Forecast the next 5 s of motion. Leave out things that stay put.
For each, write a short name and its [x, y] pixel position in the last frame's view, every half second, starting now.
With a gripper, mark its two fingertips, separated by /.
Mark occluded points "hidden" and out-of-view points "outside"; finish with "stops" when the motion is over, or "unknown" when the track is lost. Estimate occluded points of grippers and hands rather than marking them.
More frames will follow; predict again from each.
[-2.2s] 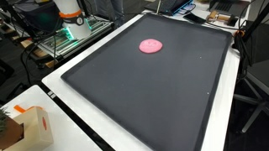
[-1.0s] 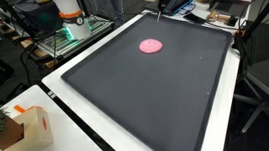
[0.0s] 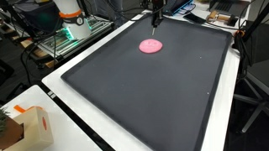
thin wooden stick: [154, 29] [154, 34] [153, 36] [153, 36] [153, 36] [153, 36] [154, 35] [154, 30] [154, 22] [155, 13] [155, 5]
gripper: [155, 27]/[154, 26] [155, 32]/[155, 31] [154, 35]/[154, 34] [154, 35]/[153, 34] [154, 35]/[153, 34] [154, 35]/[153, 34] [155, 33]/[155, 31] [155, 28]/[155, 27] [156, 20]/[156, 19] [155, 10]/[155, 9] [155, 1]/outside

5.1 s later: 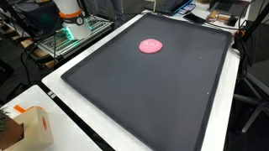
thin wooden stick: [155, 4] [155, 3] [155, 3] [155, 4] [152, 10] [149, 15] hidden hidden hidden hidden hidden
gripper: outside outside outside outside [151, 10]/[151, 7] [147, 18]/[148, 15] [144, 24]/[145, 21] [142, 28]/[142, 25] [140, 31]/[140, 28] [139, 33]/[140, 30] [139, 33]/[140, 31]

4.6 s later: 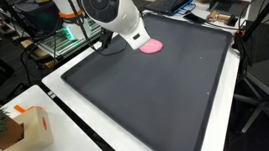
thin wooden stick: hidden hidden hidden [148, 30] [150, 25] [151, 18] [152, 17] [153, 16] [157, 15] [161, 19] [164, 24]
gripper: [139, 33]/[139, 30] [140, 34]/[141, 31] [143, 35]/[144, 32] [146, 31]/[147, 28] [149, 23]/[150, 21] [152, 13]/[152, 11] [152, 13]/[153, 12] [153, 13]/[153, 11] [159, 9]/[159, 8] [165, 12]/[164, 12] [168, 19]/[167, 19]

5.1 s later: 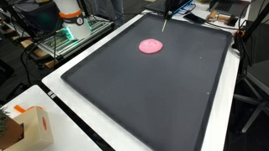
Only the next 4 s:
thin wooden stick: [164, 24] [162, 27] [160, 29] [159, 31] [159, 30] [159, 28] [161, 22] [163, 14] [165, 6]
gripper: [168, 19]/[167, 20] [166, 24]/[166, 24] [163, 27]/[163, 27] [162, 27]/[162, 28] [162, 27]/[161, 27] [162, 25]/[162, 25] [166, 18]/[166, 18] [174, 8]/[173, 7] outside

